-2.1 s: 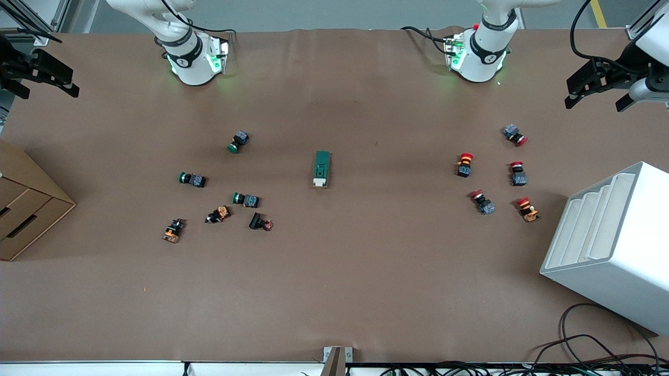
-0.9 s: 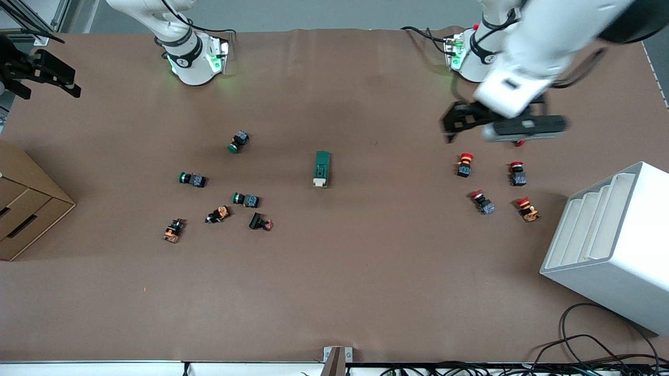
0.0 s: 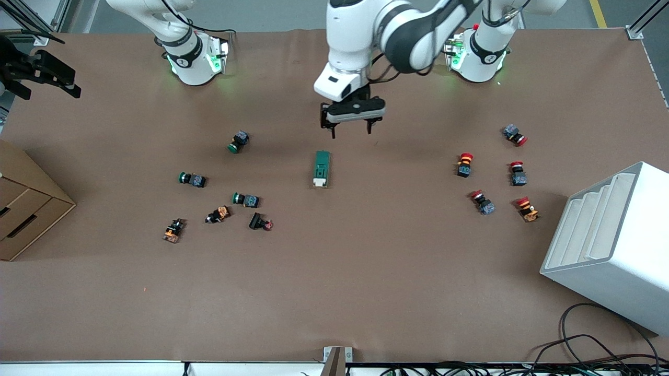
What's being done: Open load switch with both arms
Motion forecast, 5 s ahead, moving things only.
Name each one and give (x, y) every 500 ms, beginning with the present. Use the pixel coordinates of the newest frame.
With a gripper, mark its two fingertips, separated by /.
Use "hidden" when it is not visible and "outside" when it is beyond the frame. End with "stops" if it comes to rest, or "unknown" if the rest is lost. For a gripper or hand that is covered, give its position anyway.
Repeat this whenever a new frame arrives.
robot's left gripper: (334, 136)/(367, 132) (312, 143)/(340, 139) (300, 138)/(327, 138) (308, 148)/(333, 148) (308, 148)/(334, 149) (314, 154)/(339, 156) stops
robot's right gripper: (31, 95)/(78, 94) (31, 96)/(78, 94) (32, 97)/(78, 95) (31, 99)/(77, 97) (40, 129)/(83, 130) (67, 166)/(107, 166) (146, 161)/(180, 176) (215, 167)/(237, 191) (269, 168)/(281, 195) (287, 172)/(295, 199) (309, 170)/(315, 196)

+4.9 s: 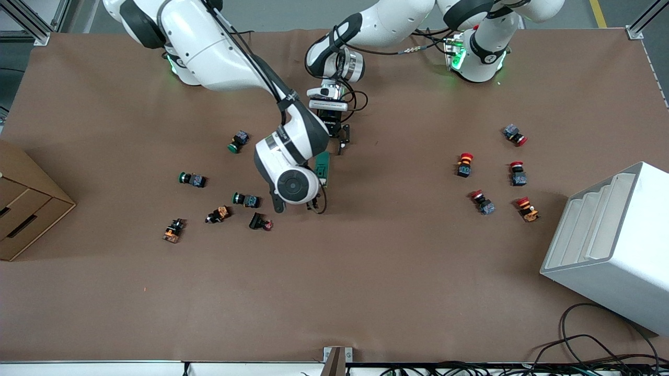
robot's left gripper: (313, 152)/(338, 155) (313, 152)/(338, 155) (313, 152)/(338, 155) (313, 151)/(338, 154) (313, 151)/(338, 154) (313, 151)/(338, 154) (313, 151)/(338, 154) (313, 151)/(338, 154) (310, 152)/(335, 153) (301, 145)/(327, 140) (305, 163)/(333, 153)
robot's right gripper: (307, 171)/(313, 198) (312, 161)/(318, 186) (314, 150)/(321, 176) (312, 144)/(320, 170) (313, 140)/(321, 166) (311, 130)/(319, 156) (314, 131)/(323, 156) (313, 135)/(322, 160) (293, 152)/(308, 176) (209, 171)/(238, 190) (121, 174)/(161, 179)

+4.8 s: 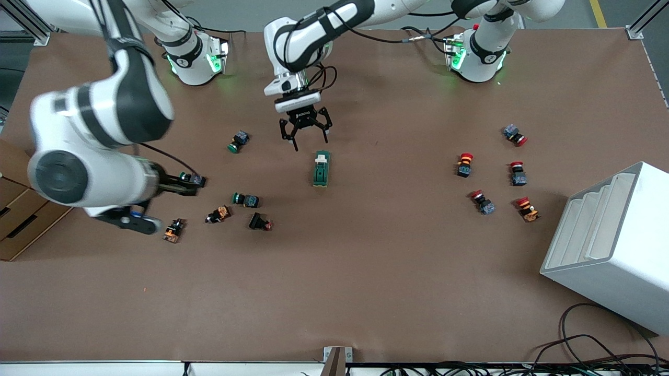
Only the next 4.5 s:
robot's left gripper: (298, 151)/(325, 143) (321, 174)/(350, 161) (380, 192)/(412, 174) (467, 185)/(507, 168) (514, 177)/(556, 163) (561, 156)/(606, 148) (582, 127)/(629, 123) (581, 110)/(629, 111) (577, 110)/(625, 111) (564, 110)/(612, 112)
robot's right gripper: (155, 175)/(191, 185) (84, 173)/(125, 173) (68, 171)/(110, 171) (63, 170)/(104, 171) (57, 168)/(98, 169) (54, 150)/(96, 151) (53, 130)/(95, 131) (41, 117)/(83, 119) (36, 110)/(79, 112) (33, 105)/(77, 106)

